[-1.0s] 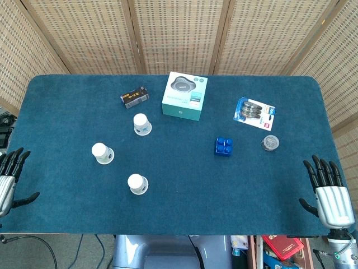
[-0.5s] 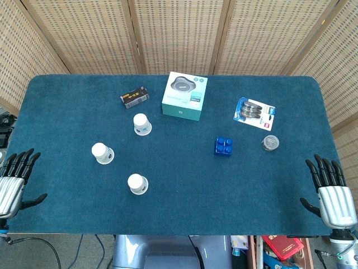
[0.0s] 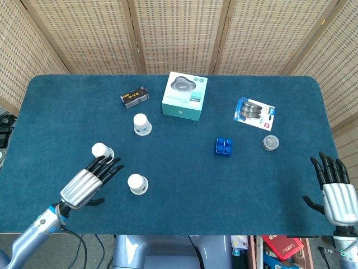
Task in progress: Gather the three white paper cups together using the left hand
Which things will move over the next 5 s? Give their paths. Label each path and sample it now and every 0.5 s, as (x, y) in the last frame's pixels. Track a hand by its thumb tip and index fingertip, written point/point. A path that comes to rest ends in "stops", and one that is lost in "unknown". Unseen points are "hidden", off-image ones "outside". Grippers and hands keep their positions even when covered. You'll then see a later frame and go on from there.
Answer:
white paper cup: (138, 184) (138, 184) (138, 184) (136, 186) (134, 169) (124, 156) (119, 153) stops
left robot hand: (104, 200)/(123, 166) (131, 197)/(153, 166) (129, 194)/(143, 175) (131, 193)/(139, 177) (128, 177)/(134, 160) (119, 163)/(123, 147) (114, 159)/(117, 143) (113, 160)/(122, 129) (120, 145)/(127, 109) (132, 138)/(138, 108) (136, 135)/(141, 112)
right robot hand: (304, 197)/(312, 157) (305, 196)/(313, 156) (305, 196)/(314, 156) (307, 196)/(315, 156) (305, 196)/(314, 156) (305, 196)/(313, 156) (305, 196)/(313, 156) (305, 196)/(313, 156) (307, 194)/(315, 155) (312, 192)/(322, 153) (315, 190)/(326, 151)

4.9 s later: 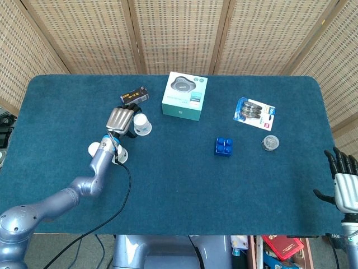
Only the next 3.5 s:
white paper cup: (142, 124) (142, 124) (142, 122) (132, 126) (114, 138) (103, 146) stops
left robot hand: (135, 136)/(141, 111) (140, 133)/(143, 114) (141, 129)/(143, 113) (131, 134)/(133, 117) (112, 146)/(114, 129) (102, 153)/(104, 137) (103, 153)/(107, 129) (103, 153)/(109, 117)
right robot hand: (314, 191)/(326, 151) (315, 190)/(327, 151) (314, 191)/(325, 151) (310, 192)/(320, 153) stops

